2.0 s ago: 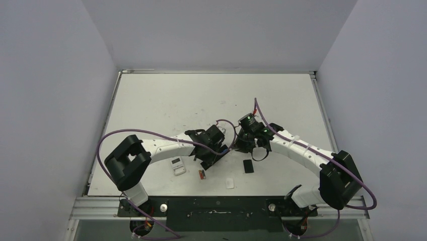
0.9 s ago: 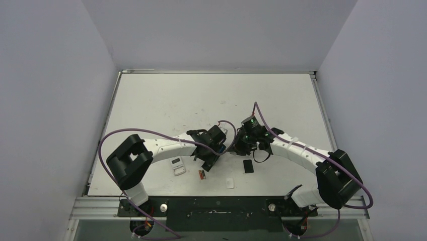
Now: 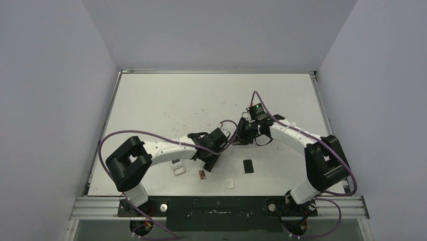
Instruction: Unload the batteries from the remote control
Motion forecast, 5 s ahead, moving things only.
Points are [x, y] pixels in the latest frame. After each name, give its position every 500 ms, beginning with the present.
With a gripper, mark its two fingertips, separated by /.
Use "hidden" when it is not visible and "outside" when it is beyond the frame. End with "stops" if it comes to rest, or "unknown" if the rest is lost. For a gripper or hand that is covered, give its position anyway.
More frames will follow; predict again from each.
black remote control: [215, 157] [214, 156] [214, 155] [219, 157] [226, 158] stops
thin clear-handled screwdriver: [237, 143] [235, 141] [233, 138] [236, 139] [240, 141] [243, 137] [243, 134] [235, 140] [228, 148] [226, 150] [225, 143]
robot's left gripper: [209, 160]/[213, 162] [210, 160]/[213, 162] [209, 159]/[213, 162] [213, 157]/[216, 160] [224, 164]/[226, 165] [212, 155]/[221, 161] [205, 131]/[217, 133] [215, 130]/[223, 131] [219, 132]/[222, 133] [222, 132]/[222, 132] [215, 127]/[215, 127]
robot's right gripper: [229, 142]/[231, 142] [229, 137]/[230, 138] [223, 137]/[225, 138] [224, 137]/[225, 137] [230, 144]/[231, 144] [242, 141]/[243, 142] [242, 132]/[243, 132] [230, 142]/[231, 142] [225, 147]/[225, 146] [224, 149]/[224, 148] [224, 143]/[230, 137]

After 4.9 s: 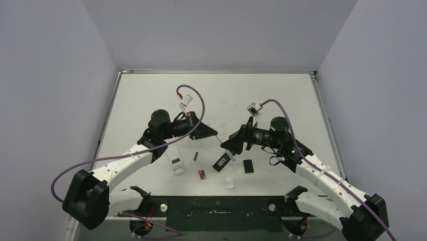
thin clear-handled screwdriver: [225, 148] [225, 129] [223, 125] [223, 125] [226, 125] [246, 126] [253, 133] [249, 136] [246, 139] stops
robot's left gripper: [218, 132]/[218, 132] [210, 116]/[210, 116] [208, 114]/[208, 114] [208, 114]/[208, 114] [209, 114]/[208, 113] [200, 133]/[211, 132] [207, 156]/[222, 163] [215, 157]/[228, 166] [218, 161]/[225, 165] stops
robot's right gripper: [221, 145]/[228, 138] [227, 133]/[228, 130] [226, 126]/[226, 125] [224, 126]/[225, 124] [223, 126]/[223, 126] [241, 119]/[242, 119] [245, 133]/[247, 133] [242, 139]/[244, 140] [238, 143]/[240, 143] [237, 147]/[239, 148] [236, 146]/[238, 146]

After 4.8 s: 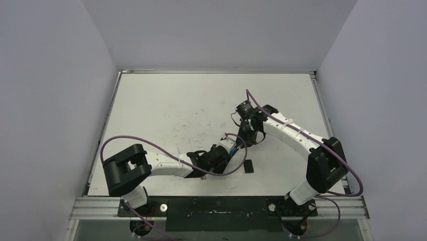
blue battery: [234, 150] [234, 151] [234, 151] [234, 151] hidden hidden hidden [220, 142] hidden [206, 127] [206, 127]
thin clear-handled screwdriver: [245, 141] [244, 141] [244, 141] [244, 142] [245, 144] [248, 150] [249, 152] [249, 153] [250, 138] [262, 140] [268, 149]
robot's left gripper: [219, 162]/[224, 166] [219, 162]/[224, 166] [219, 162]/[225, 166] [219, 162]/[224, 166] [219, 162]/[224, 166] [220, 162]/[225, 166] [220, 163]/[225, 167] [219, 166]/[224, 170] [212, 155]/[227, 166] [198, 107]/[213, 110] [202, 120]/[216, 121]
robot's right gripper: [237, 146]/[238, 147] [236, 146]/[238, 146] [237, 146]/[238, 147] [237, 147]/[238, 147] [236, 148]/[238, 148] [238, 153]/[239, 154] [239, 155]/[240, 156] [241, 152]/[242, 153] [246, 137]/[247, 137] [258, 138]/[260, 139] [268, 148]/[269, 149]

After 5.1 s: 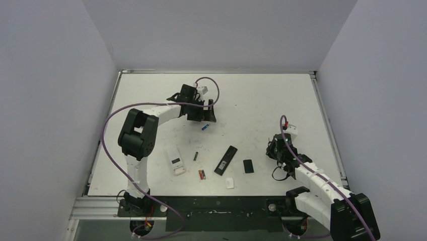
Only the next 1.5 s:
thin clear-handled screwdriver: [269, 150] [263, 148] stops
robot's left gripper: [202, 120]/[216, 121] [199, 113]/[214, 114] [188, 106]/[204, 107] [155, 101]/[175, 97]
robot's right gripper: [268, 149]/[269, 150] [261, 147]/[263, 147] [256, 144]/[267, 147] [260, 107]/[278, 112]

